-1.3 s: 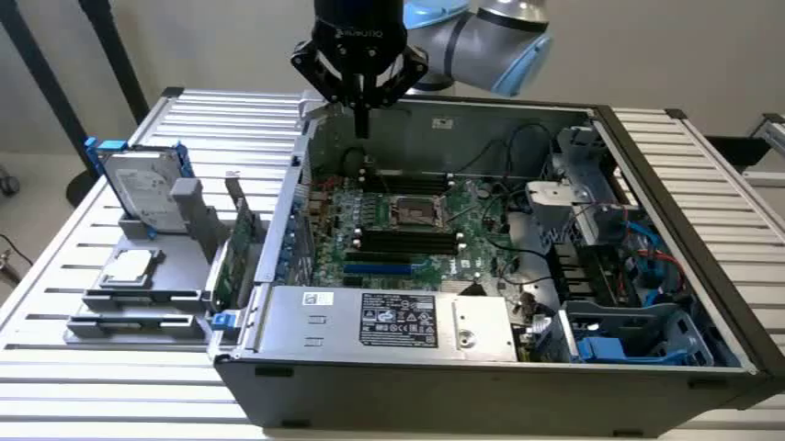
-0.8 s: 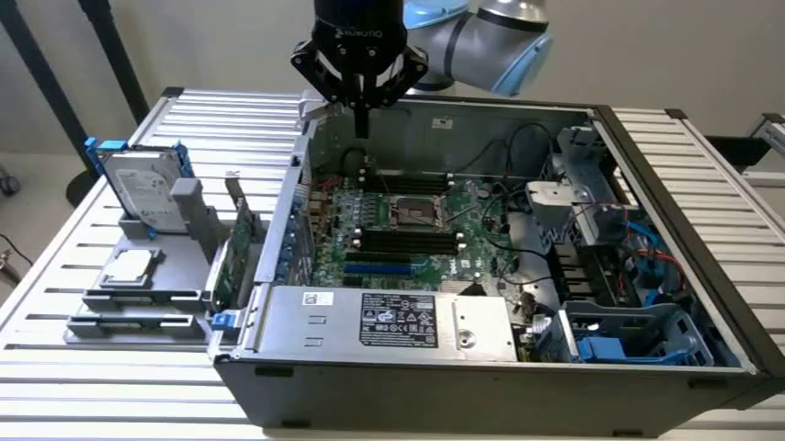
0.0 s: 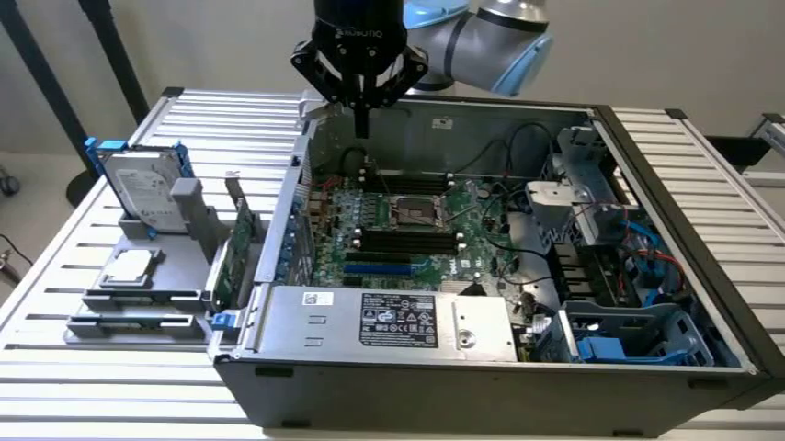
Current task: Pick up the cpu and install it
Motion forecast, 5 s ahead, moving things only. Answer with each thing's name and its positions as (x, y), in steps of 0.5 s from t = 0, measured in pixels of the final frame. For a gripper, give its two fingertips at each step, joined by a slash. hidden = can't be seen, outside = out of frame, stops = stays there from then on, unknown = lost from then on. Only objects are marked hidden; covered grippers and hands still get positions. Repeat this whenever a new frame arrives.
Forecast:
gripper: (363, 134)/(362, 134) (348, 134)/(348, 133) (327, 133)/(327, 133) (307, 134)/(306, 134) (286, 135)/(285, 135) (265, 137)/(264, 137) (244, 138)/(244, 138) (224, 140)/(223, 140) (203, 143)/(202, 143) (182, 145)/(181, 145) (161, 148)/(160, 148)

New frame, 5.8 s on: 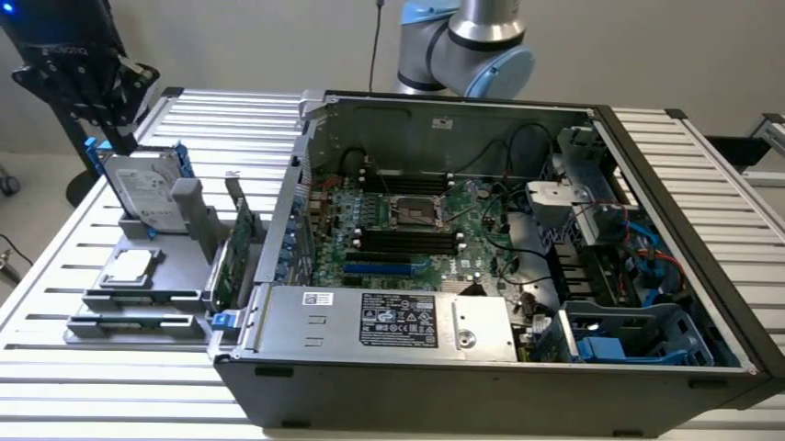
gripper: (127, 152)/(126, 152) (107, 154)/(106, 154) (96, 157)/(95, 157) (90, 159)/(90, 159) (88, 161)/(88, 161) (88, 161)/(87, 161) (88, 161)/(88, 161) (88, 161)/(87, 161) (98, 162)/(78, 162) (107, 167)/(68, 166) (111, 173)/(67, 172)

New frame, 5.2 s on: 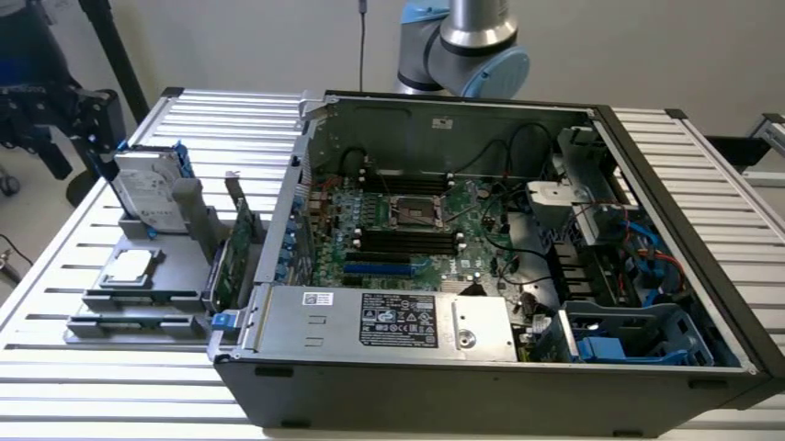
gripper: (112, 176)/(68, 175) (115, 183)/(71, 183) (116, 191)/(71, 192) (119, 196)/(74, 199) (123, 202)/(78, 204) (126, 207)/(82, 210) (130, 212)/(86, 215) (133, 217)/(90, 220) (134, 221)/(92, 224) (136, 226)/(93, 229) (138, 232)/(96, 235)

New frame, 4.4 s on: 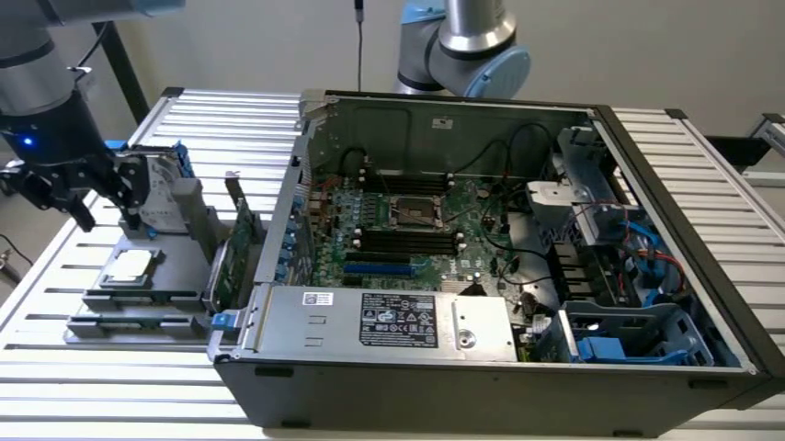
gripper: (135, 225)/(93, 228) (138, 231)/(96, 234) (140, 237)/(98, 239) (142, 243)/(101, 245) (144, 250)/(103, 250) (147, 256)/(102, 257) (150, 262)/(105, 263) (152, 266)/(108, 266) stops

